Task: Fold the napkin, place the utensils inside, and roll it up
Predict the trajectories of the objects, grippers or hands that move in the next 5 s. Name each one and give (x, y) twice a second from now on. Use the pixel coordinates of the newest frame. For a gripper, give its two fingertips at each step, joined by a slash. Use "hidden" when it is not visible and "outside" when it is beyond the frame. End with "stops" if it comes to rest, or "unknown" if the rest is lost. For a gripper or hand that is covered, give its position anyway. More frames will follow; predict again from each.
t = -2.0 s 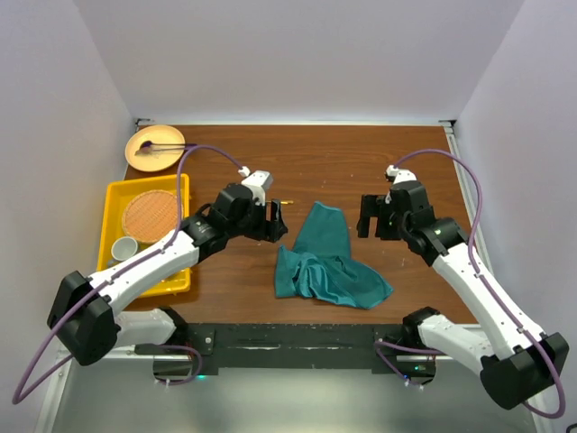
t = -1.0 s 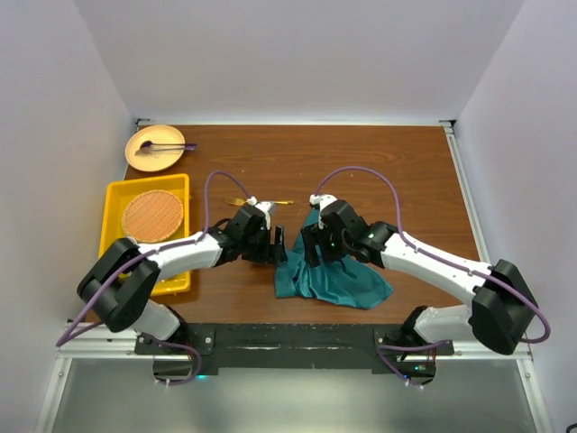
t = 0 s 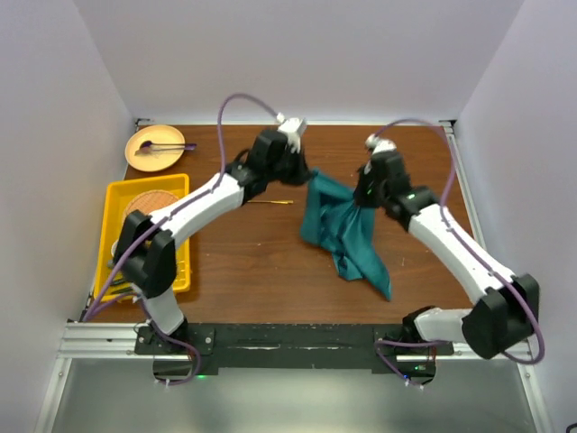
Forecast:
teal cloth napkin: (343, 228) (377, 172) (344, 221) (313, 264) (316, 259) (317, 257) (323, 255) (353, 239) (373, 232) stops
robot's left gripper: (313, 175)/(313, 175) (351, 100)/(351, 100) (278, 201)/(278, 201) (244, 226)/(244, 226) (254, 226)/(254, 226) (258, 227)/(258, 227) (262, 228)/(262, 228) (270, 251)/(286, 260) (295, 194)/(309, 198) (287, 192)/(301, 194) (297, 210)/(297, 210)
robot's right gripper: (354, 196)/(355, 196) (397, 145)/(397, 145) (324, 246)/(324, 246) (302, 231)/(325, 230) (358, 220)/(369, 221) (357, 225)/(367, 226) (367, 221)/(367, 221) (413, 179)/(414, 179) (446, 191)/(449, 192) (339, 164)/(365, 164) (329, 172)/(340, 172)

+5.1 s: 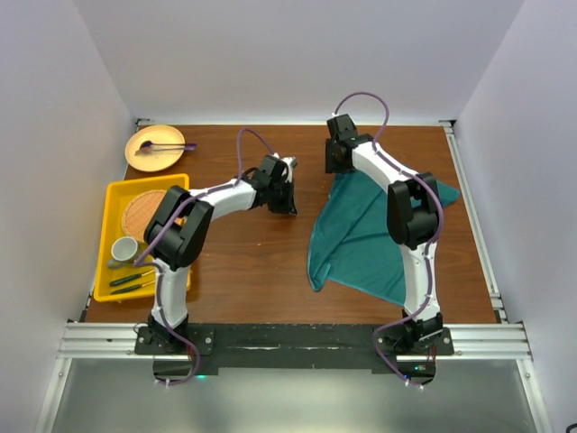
teal cloth napkin: (378, 231) (378, 231) (367, 229) (360, 227) (362, 225) (363, 219) (360, 192) (361, 142) (345, 178) (326, 235) (331, 223)
gold fork: hidden (258, 197) (247, 189) stops
robot's left gripper: (296, 212)/(296, 212) (278, 191)/(278, 191) (259, 186)/(269, 185) (287, 174)/(303, 175) (294, 176)/(303, 176) (299, 170)/(299, 170) (302, 138)/(302, 138) (257, 98)/(257, 98) (262, 91)/(262, 91) (281, 151)/(290, 152) (280, 144)/(289, 146)
robot's right gripper: (331, 171)/(342, 171) (329, 174)/(344, 174) (300, 172)/(310, 174) (367, 151)/(392, 158) (407, 167)/(427, 175) (419, 163)/(421, 164) (405, 156)/(405, 156) (473, 132)/(474, 132) (487, 124)/(488, 124) (415, 178)/(427, 182) (378, 182)/(401, 187)

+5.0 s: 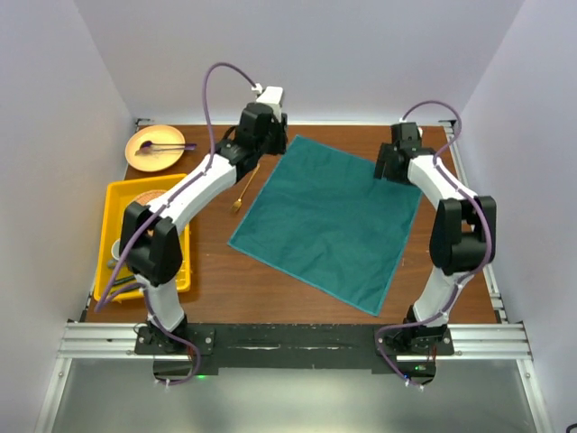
robot's left gripper: (278, 140)/(288, 141) (293, 216)/(300, 218) (289, 225)/(300, 228) (186, 150)/(203, 144) (240, 167)/(242, 167) (295, 174)/(295, 174) (296, 173)/(296, 173) (294, 172)/(295, 172) (198, 129)/(213, 123) (159, 166)/(181, 157) (162, 167)/(184, 158)
robot's right gripper: (381, 178)/(404, 183) (383, 211)/(400, 215) (385, 199)/(408, 203) (268, 213)/(282, 207) (304, 238)/(315, 235) (352, 256)/(358, 256) (352, 266)/(358, 266) (350, 263)/(361, 263) (258, 236)/(275, 227) (228, 246)/(240, 239) (228, 244)/(236, 239)

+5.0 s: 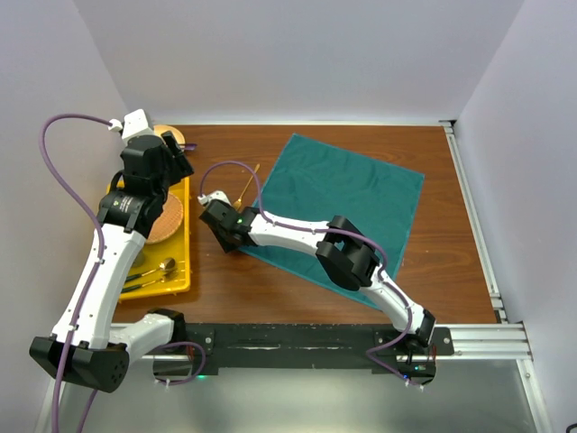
teal cloth napkin: (334, 220) (335, 220) (352, 212) (359, 208) (365, 205) (368, 203) stops
robot's left gripper: (162, 167)/(184, 158) (163, 167)/(186, 157) (205, 171)/(226, 166) (232, 174)/(251, 172) (236, 176)/(255, 174) (243, 179)/(262, 178) (246, 178)/(265, 178) (248, 178)/(267, 178) (251, 179)/(270, 178) (260, 172)/(276, 171) (309, 145)/(309, 145)
robot's right gripper: (228, 244)/(236, 239) (233, 243)/(234, 242) (334, 179)/(335, 179) (375, 179)/(376, 179) (395, 169)/(396, 169) (405, 171)/(405, 171) (412, 172)/(412, 172) (413, 171)/(414, 172) (415, 173)/(416, 173) (408, 173)/(430, 179) (373, 199)/(392, 204)

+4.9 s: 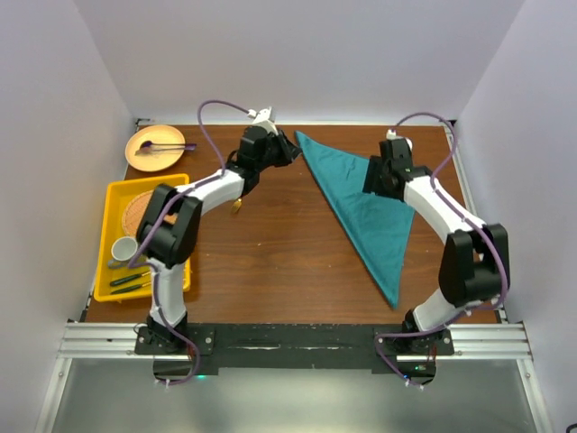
gold fork: (245, 189) (245, 189) hidden hidden hidden (245, 189) (245, 189) (245, 189) (245, 189) (248, 188) (244, 176)
robot's left gripper: (300, 150)/(302, 150) (317, 148)/(317, 148) (307, 150)/(307, 150) (306, 146)/(306, 146) (301, 146)/(301, 146) (304, 143)/(304, 143) (262, 113)/(278, 108) (222, 216)/(236, 207) (225, 214)/(235, 204) (232, 212)/(233, 210) (231, 189)/(231, 189)
robot's right gripper: (370, 189)/(390, 193) (373, 232)/(385, 235) (363, 262)/(372, 265) (375, 260)/(385, 264) (386, 283)/(391, 286) (379, 274)/(387, 278) (341, 215)/(368, 220) (329, 208)/(356, 212) (332, 214)/(358, 217) (332, 214)/(358, 217) (318, 214)/(343, 201)

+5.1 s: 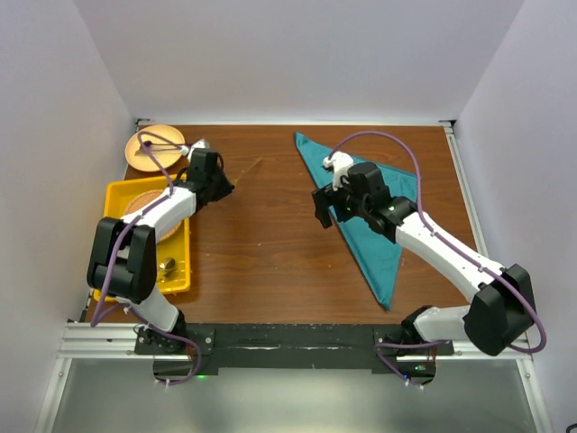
gold fork: (243, 174) (272, 189) hidden hidden (343, 194) (346, 207) (342, 206) stops
robot's left gripper: (232, 189)/(232, 189) (258, 199)/(258, 199) (265, 216)/(265, 216) (265, 216)/(265, 216) (226, 182)/(251, 179) (238, 194)/(260, 191) (242, 192)/(263, 189) (243, 193)/(264, 190) (243, 194)/(264, 191) (244, 194)/(264, 192) (253, 192)/(270, 187)
robot's right gripper: (316, 214)/(340, 199) (296, 227)/(302, 199) (291, 223)/(292, 209) (288, 217)/(288, 216) (330, 187)/(330, 186) (341, 203)/(341, 203) (338, 201)/(339, 201) (335, 202)/(339, 201) (336, 202)/(339, 201) (335, 203)/(336, 202) (333, 202)/(341, 199)

